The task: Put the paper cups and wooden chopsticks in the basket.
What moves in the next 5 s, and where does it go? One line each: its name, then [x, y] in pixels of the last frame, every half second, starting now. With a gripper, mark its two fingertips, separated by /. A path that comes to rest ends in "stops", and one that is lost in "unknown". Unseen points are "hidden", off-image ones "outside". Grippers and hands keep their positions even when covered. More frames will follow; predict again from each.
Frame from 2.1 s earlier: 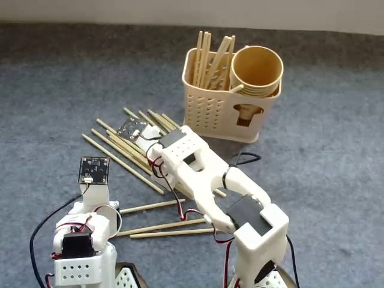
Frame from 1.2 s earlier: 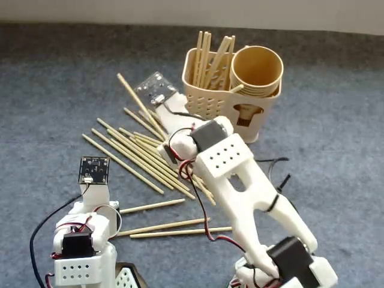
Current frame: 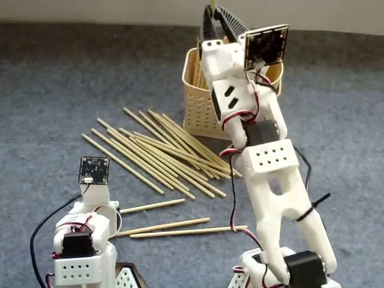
wooden chopstick: [214, 9] [224, 30] [228, 41] [223, 61] [220, 74] stops
wooden chopstick: [212, 35] [221, 53] [220, 66] [211, 71] [206, 74] stops
wooden chopstick: [182, 157] [182, 157] [182, 157] [182, 157] [182, 157] [182, 157] [182, 157] [182, 157] [183, 157] [183, 159] [181, 165]
right gripper: [208, 5]/[217, 6] [217, 41]/[225, 41] [214, 47]/[230, 44] [203, 70]/[220, 65] [190, 104]/[206, 97] [176, 145]/[191, 136] [177, 156]/[190, 147] [180, 162]/[192, 153] [183, 161]/[194, 153] [182, 162]/[190, 156] [181, 169]/[190, 162]

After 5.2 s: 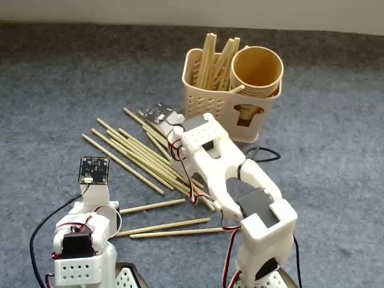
wooden chopstick: [160, 157] [160, 157] [161, 156] [162, 151] [158, 131] [162, 95] [183, 57] [209, 36] [221, 33] [214, 47] [211, 77]
wooden chopstick: [182, 160] [180, 161] [179, 163] [175, 162] [169, 145] [172, 116] [187, 85] [206, 61] [217, 51] [213, 60] [222, 81]
wooden chopstick: [179, 168] [178, 168] [175, 167] [171, 164] [167, 146] [170, 116] [184, 84] [204, 60] [216, 51] [212, 61] [211, 90]
right gripper: [180, 172]/[190, 165] [175, 168]/[184, 161] [174, 170]/[183, 163] [174, 171]/[183, 164] [173, 155]/[178, 150] [174, 132]/[181, 129] [186, 104]/[195, 102] [198, 64]/[209, 65] [211, 52]/[220, 52] [206, 59]/[221, 57] [208, 62]/[223, 58]

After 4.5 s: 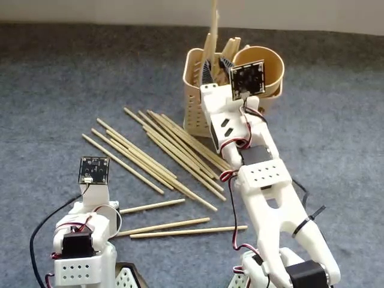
wooden chopstick: [214, 47] [211, 77] stops
wooden chopstick: [213, 60] [222, 81] stops
wooden chopstick: [212, 61] [211, 90] [212, 100] stops
wooden chopstick: [148, 160] [148, 160] [148, 160] [148, 160] [148, 160] [148, 160] [149, 158] [150, 157] [152, 154] [154, 152] [156, 149]
wooden chopstick: [172, 179] [172, 179] [172, 179] [172, 179] [172, 179] [172, 179] [174, 179] [175, 179] [176, 177] [176, 173] [176, 170]
right gripper: [206, 59]/[221, 57] [208, 62]/[223, 58] [189, 101]/[205, 94] [175, 134]/[190, 126] [172, 160]/[184, 150] [166, 182]/[178, 173] [167, 179]/[176, 172] [168, 176]/[175, 170] [169, 174]/[175, 169] [169, 174]/[177, 168] [170, 172]/[178, 166]

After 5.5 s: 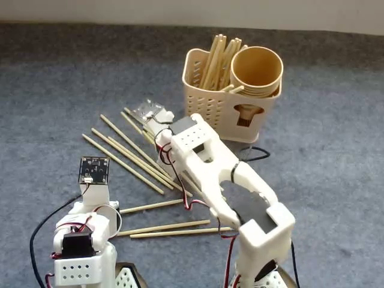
wooden chopstick: [156, 146] [154, 122] [159, 74] [187, 33] [208, 13] [203, 44] [194, 81] stops
wooden chopstick: [176, 168] [175, 156] [173, 120] [187, 74] [208, 47] [209, 66] [214, 79] stops
right gripper: [172, 166]/[176, 162] [170, 152]/[175, 148] [168, 122]/[177, 119] [181, 55]/[192, 54] [202, 20]/[213, 20] [201, 40]/[211, 38] [203, 48]/[215, 44] [204, 65]/[215, 61] [183, 99]/[196, 93] [172, 134]/[185, 127] [175, 176]/[186, 169]

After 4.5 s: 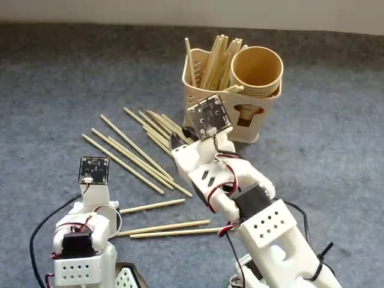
wooden chopstick: [150, 166] [150, 166] [151, 164] [153, 162] [159, 163] [183, 179] [179, 190] [179, 184] [179, 178] [180, 171] [179, 160]
right gripper: [172, 134]/[185, 127] [175, 176]/[186, 169] [176, 179]/[186, 173] [178, 182]/[186, 177] [183, 187]/[189, 182] [203, 197]/[209, 193] [197, 202]/[204, 197] [190, 193]/[196, 188] [184, 183]/[189, 179] [178, 173]/[182, 170] [176, 161]/[180, 158]

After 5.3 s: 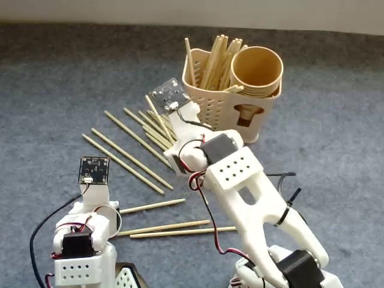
wooden chopstick: [177, 149] [188, 135] [198, 114] [209, 92] [220, 71] [217, 85] [215, 96] stops
right gripper: [176, 154]/[181, 151] [185, 138]/[191, 136] [195, 103]/[204, 101] [205, 69]/[217, 65] [215, 34]/[230, 29] [217, 69]/[233, 64] [211, 109]/[227, 104] [186, 158]/[201, 150] [178, 169]/[191, 159] [173, 165]/[185, 155] [173, 164]/[183, 156]

